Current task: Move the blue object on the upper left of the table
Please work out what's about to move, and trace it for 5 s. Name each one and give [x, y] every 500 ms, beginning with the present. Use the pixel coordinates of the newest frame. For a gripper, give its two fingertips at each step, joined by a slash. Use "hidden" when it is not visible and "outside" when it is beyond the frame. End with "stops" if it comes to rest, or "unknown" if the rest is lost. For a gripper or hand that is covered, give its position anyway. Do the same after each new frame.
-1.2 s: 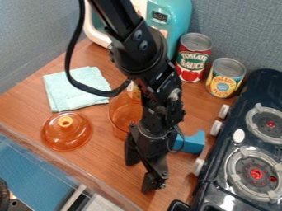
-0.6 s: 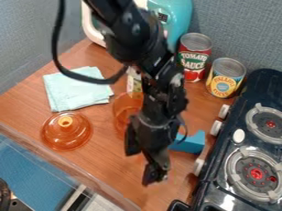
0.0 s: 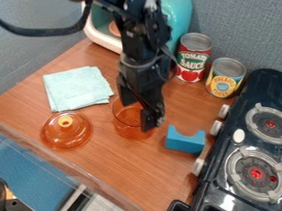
blue arch block: [185, 141] [185, 141] [185, 141] [185, 140] [180, 138] [173, 127] [151, 95] [108, 49] [81, 41] [77, 49] [74, 58]
transparent orange pot: [136, 116] [136, 116] [136, 116] [136, 116] [136, 116] [132, 113] [127, 111] stops
black robot gripper: [126, 105]/[145, 131] [166, 109]/[173, 135] [177, 118]/[182, 143] [181, 128]/[184, 151] [177, 136]/[179, 152] [171, 129]/[172, 141] [149, 98]/[150, 109] [106, 53]/[110, 62] [80, 45]/[84, 54] [78, 53]/[82, 61] [75, 60]/[80, 68]

